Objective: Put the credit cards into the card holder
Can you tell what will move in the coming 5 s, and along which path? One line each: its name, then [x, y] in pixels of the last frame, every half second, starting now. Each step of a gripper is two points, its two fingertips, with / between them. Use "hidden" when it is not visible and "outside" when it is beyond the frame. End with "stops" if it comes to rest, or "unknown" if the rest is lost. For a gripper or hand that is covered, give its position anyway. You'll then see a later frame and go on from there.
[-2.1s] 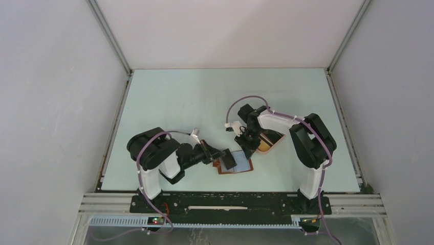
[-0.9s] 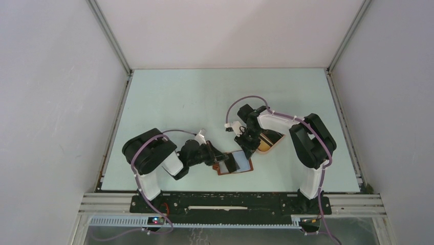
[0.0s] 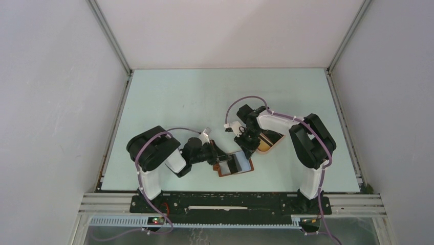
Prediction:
robot's right gripper: [247, 158]/[248, 157] [247, 159]/[248, 157] [240, 154]/[241, 152] [228, 173]/[228, 173] [226, 171]/[226, 171] [232, 167]/[232, 167] [240, 163]/[240, 163] [244, 157]/[244, 144] [244, 157]/[247, 149] [243, 156]/[248, 152] [242, 158]/[248, 156]

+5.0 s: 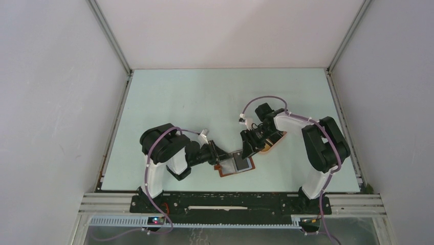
black credit card: [241, 161] [241, 161] [241, 161] [241, 161] [241, 161] [241, 161] [239, 161] [238, 160] [236, 160] [235, 160] [231, 162]
robot's right gripper: [242, 158]/[248, 156] [242, 158]/[247, 157] [241, 161]/[248, 159] [241, 161]/[248, 159] [241, 159]/[249, 155] [241, 159]/[248, 156] [240, 161]/[246, 158] [240, 160]/[243, 159] [240, 159]/[241, 159] [237, 161]/[239, 161] [235, 162]/[236, 162]

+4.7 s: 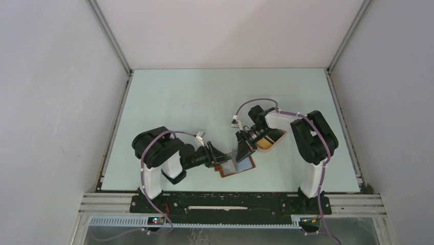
robot's left gripper: [228, 159]/[231, 157] [228, 159]/[231, 156] [226, 161]/[227, 160] [217, 158]/[219, 158] [203, 147]/[208, 148] [202, 148]/[210, 151] [203, 144]/[212, 150] [200, 123]/[213, 132] [210, 139]/[220, 144] [219, 141]/[228, 144] [223, 141]/[232, 144]
robot's right gripper: [236, 161]/[237, 161] [237, 162]/[237, 162] [240, 157]/[241, 157] [239, 153]/[240, 152] [234, 168]/[234, 168] [230, 165]/[230, 165] [245, 141]/[245, 139] [258, 129]/[264, 114] [263, 130]/[271, 124] [261, 134]/[268, 131] [262, 134]/[269, 132]

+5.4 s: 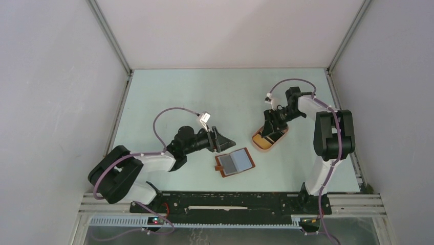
orange credit card with black stripe: [263, 141] [263, 141] [263, 141] [263, 141] [263, 140] [262, 136] [258, 141] [253, 158] [256, 161] [245, 151] [241, 153]
robot's left gripper: [228, 141]/[235, 143] [236, 143]/[242, 144] [239, 144]/[245, 145] [241, 144]/[247, 144] [241, 144]/[247, 145] [242, 140]/[247, 141] [228, 134]/[233, 142] [224, 154]/[228, 172] [230, 162]/[235, 180] [225, 159]/[230, 165] [232, 164]/[233, 164]
robot's right gripper: [262, 136]/[269, 134] [263, 138]/[268, 137] [262, 137]/[266, 136] [260, 138]/[263, 139] [263, 139]/[263, 139] [264, 133]/[264, 133] [256, 135]/[256, 135] [253, 162]/[253, 162] [254, 163]/[254, 163] [243, 147]/[243, 147] [241, 153]/[241, 153]

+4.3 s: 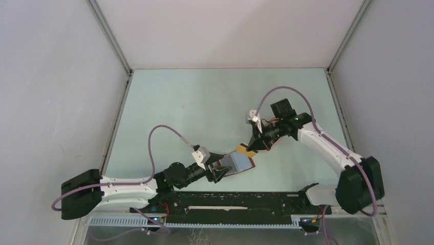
orange credit card with black stripe: [246, 150] [242, 152] [241, 154] [241, 156] [241, 159] [241, 159] [240, 159] [239, 158] [237, 160] stops
robot's left gripper: [224, 156]/[232, 167] [229, 164]/[231, 165] [229, 166]/[229, 166] stops
robot's right gripper: [246, 150]/[246, 150] [241, 154]/[241, 154] [241, 156]/[241, 156] [241, 158]/[241, 158] [240, 158]/[240, 158] [240, 159]/[240, 159] [240, 157]/[240, 157] [239, 157]/[239, 157] [237, 159]/[237, 159] stops

